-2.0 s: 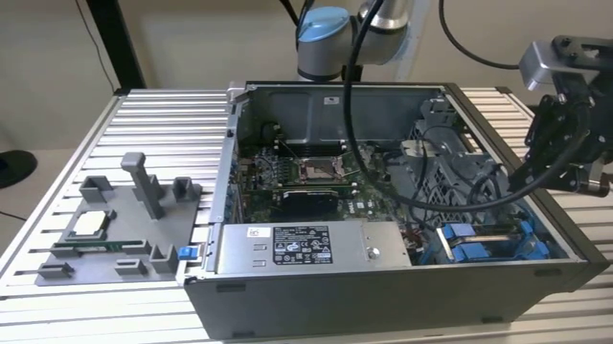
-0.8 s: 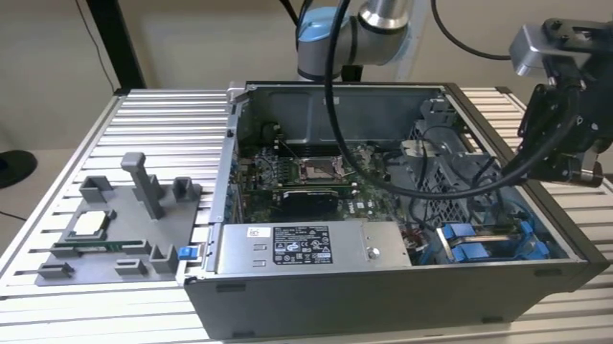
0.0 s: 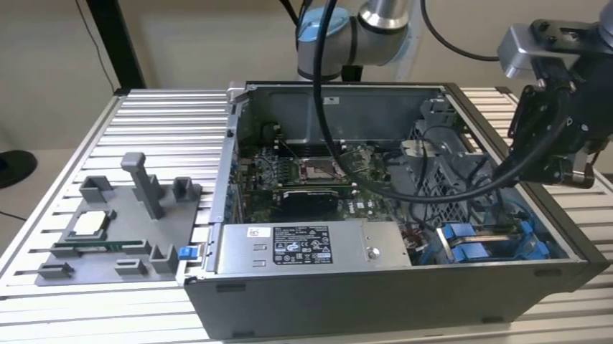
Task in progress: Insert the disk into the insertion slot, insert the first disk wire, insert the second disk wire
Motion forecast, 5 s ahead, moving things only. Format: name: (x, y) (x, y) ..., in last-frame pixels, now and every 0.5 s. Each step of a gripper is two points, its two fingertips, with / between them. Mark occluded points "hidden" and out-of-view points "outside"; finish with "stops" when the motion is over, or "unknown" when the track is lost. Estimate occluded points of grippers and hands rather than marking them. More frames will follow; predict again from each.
black disk wire: (471, 176) (472, 178) (473, 181) (472, 184) (472, 187) (471, 189) (471, 191) stops
gripper: (507, 179)/(507, 179) (507, 183)/(507, 183) (510, 190)/(510, 190) (510, 193)/(510, 193) (508, 196)/(508, 196) (505, 200)/(505, 200) (503, 203)/(503, 203) (501, 206)/(501, 206) stops

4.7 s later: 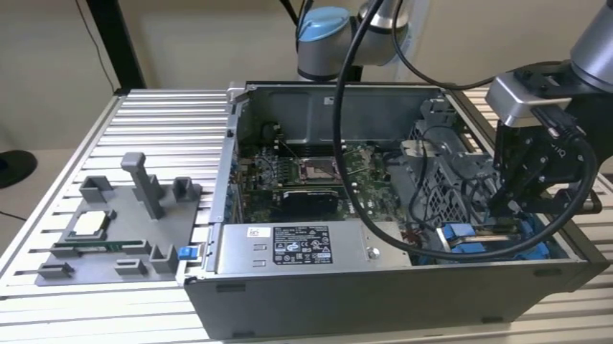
gripper: (504, 208)/(504, 208) (503, 208)/(503, 208) (503, 209)/(503, 209) (503, 209)/(503, 209) (503, 212)/(503, 212) (502, 214)/(502, 214) (503, 215)/(503, 215) (502, 216)/(502, 216) (501, 218)/(501, 218) stops

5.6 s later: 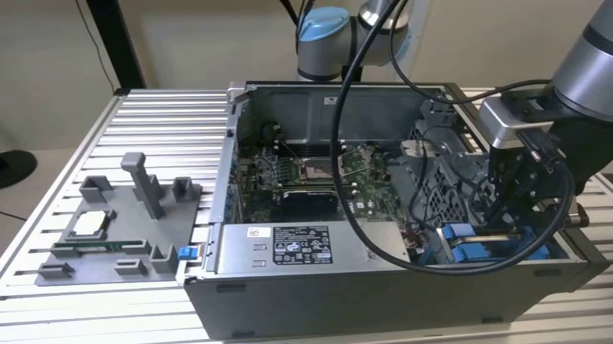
gripper: (499, 221)/(499, 221) (499, 221)/(499, 221) (499, 220)/(499, 220) (499, 220)/(499, 220) (500, 219)/(500, 219) (500, 219)/(500, 219) (500, 218)/(500, 218) (499, 219)/(499, 219) (497, 220)/(497, 220) (495, 224)/(495, 224) (482, 193)/(518, 249)

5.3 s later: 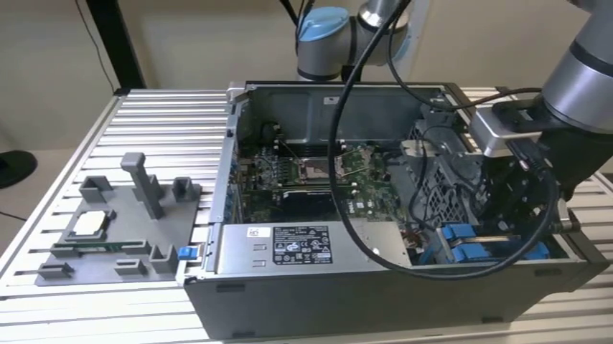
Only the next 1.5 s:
black disk wire: (473, 206) (477, 201) (479, 198) (481, 196)
gripper: (482, 193)/(518, 249) (489, 181)/(528, 238) (497, 169)/(539, 226) (505, 156)/(550, 214)

